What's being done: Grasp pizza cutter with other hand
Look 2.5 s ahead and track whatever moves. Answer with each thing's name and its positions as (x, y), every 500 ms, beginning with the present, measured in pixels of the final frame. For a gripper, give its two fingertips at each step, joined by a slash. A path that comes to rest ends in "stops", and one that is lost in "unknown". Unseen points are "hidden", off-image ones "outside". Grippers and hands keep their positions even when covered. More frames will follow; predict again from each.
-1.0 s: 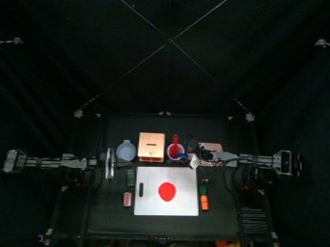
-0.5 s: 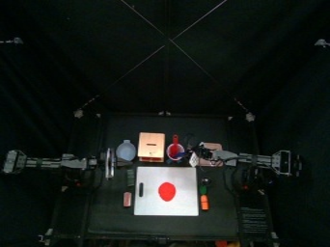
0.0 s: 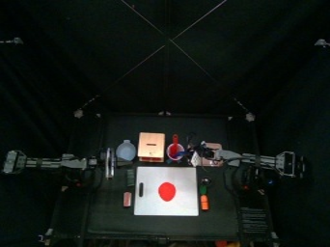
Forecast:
blue and red pizza cutter: (177, 153) (176, 159) (174, 165) (169, 171) (165, 177) (162, 180)
robot's left gripper: (130, 163)/(130, 163) (130, 163)/(130, 163) (139, 168)/(139, 168) (153, 172)/(151, 185) (161, 178)/(160, 191) (160, 182)/(159, 188)
robot's right gripper: (182, 155)/(185, 151) (192, 152)/(194, 147) (183, 170)/(183, 167) (169, 180)/(169, 177) (168, 181)/(168, 178) (168, 183)/(168, 180)

